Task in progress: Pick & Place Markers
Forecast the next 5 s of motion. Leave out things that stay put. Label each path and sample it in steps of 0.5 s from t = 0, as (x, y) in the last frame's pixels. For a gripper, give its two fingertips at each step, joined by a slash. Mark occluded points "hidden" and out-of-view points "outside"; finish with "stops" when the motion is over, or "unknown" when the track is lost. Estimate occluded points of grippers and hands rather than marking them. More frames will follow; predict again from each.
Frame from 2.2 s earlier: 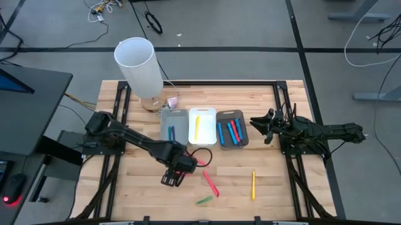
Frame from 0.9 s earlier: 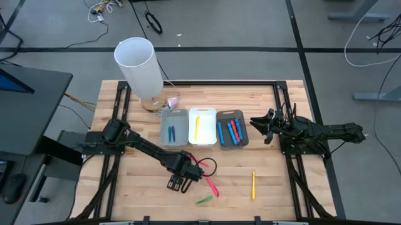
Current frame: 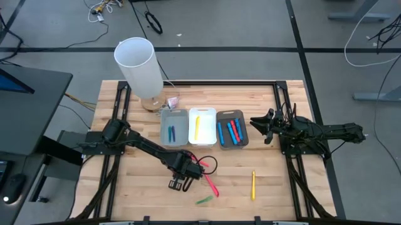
robot's left gripper: (182, 174)/(182, 175) (181, 171)/(181, 173) (178, 162)/(178, 163) (173, 152)/(173, 153) (175, 146)/(174, 148) (178, 130)/(179, 131) (177, 122)/(179, 122) (176, 119)/(177, 119) (177, 122)/(179, 122) (177, 127)/(178, 127) (177, 130)/(178, 130)

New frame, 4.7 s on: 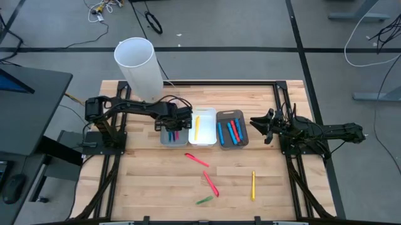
robot's left gripper: (177, 129)/(178, 129) (176, 129)/(178, 129) (176, 129)/(178, 129) (175, 129)/(179, 129) (174, 127)/(185, 128) (180, 126)/(187, 133) (168, 144)/(167, 156) (164, 156)/(160, 168) (177, 158)/(173, 170) (187, 163)/(187, 175) (191, 169)/(193, 182)

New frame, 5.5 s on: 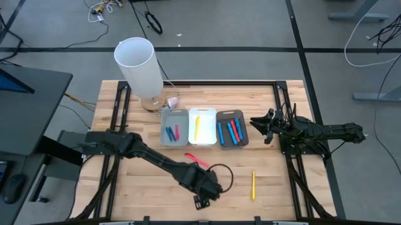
robot's left gripper: (198, 181)/(202, 194) (204, 188)/(207, 201) (204, 192)/(208, 204) (205, 191)/(208, 201) (206, 194)/(207, 197) (203, 191)/(204, 194) (201, 188)/(202, 191) (198, 184)/(198, 186) (196, 182)/(196, 184) (188, 176)/(189, 178) (176, 159)/(177, 160)

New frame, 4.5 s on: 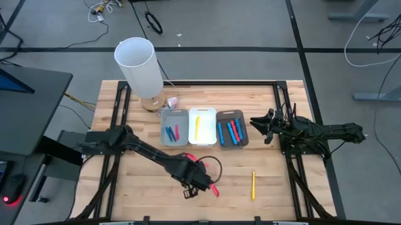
green marker: hidden hidden (172, 142) (169, 133) (171, 133) (173, 133) hidden (182, 133) hidden hidden hidden
robot's left gripper: (188, 176)/(189, 178) (176, 159)/(177, 160) (173, 141)/(175, 142) (175, 126)/(177, 126) (176, 124)/(178, 124) (176, 127)/(177, 127) (179, 130)/(181, 130) (181, 130)/(184, 130) (182, 127)/(190, 127) (186, 126)/(194, 128) (176, 132)/(181, 139)

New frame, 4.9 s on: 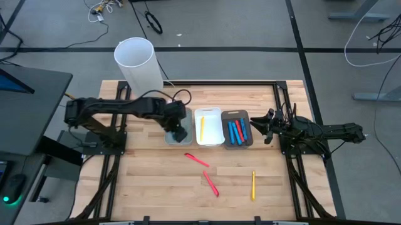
robot's left gripper: (179, 130)/(184, 136) (164, 146)/(164, 155) (155, 156)/(153, 164) (160, 140)/(159, 149) (154, 124)/(155, 133) (155, 123)/(155, 132) (156, 123)/(156, 132) (156, 128)/(155, 136) stops
robot's right gripper: (250, 122)/(250, 119) (250, 122)/(250, 119) (250, 122)/(250, 119) (250, 122)/(250, 119) (250, 122)/(250, 119) (250, 122)/(250, 119) (250, 122)/(250, 119) (250, 122)/(250, 119) (250, 122)/(250, 119) (250, 121)/(251, 117) (250, 113)/(252, 106)

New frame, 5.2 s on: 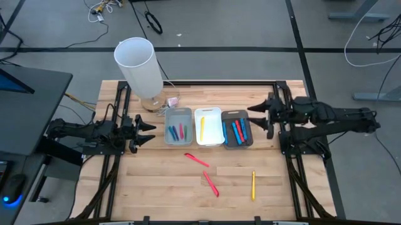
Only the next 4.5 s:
robot's right gripper: (246, 117)/(247, 108) (246, 133)/(244, 123) (260, 150)/(253, 142) (261, 166)/(253, 160) (260, 175)/(251, 171) (257, 181)/(249, 177) (259, 183)/(251, 180) (258, 184)/(249, 182) (256, 185)/(253, 184) (256, 183)/(256, 183)

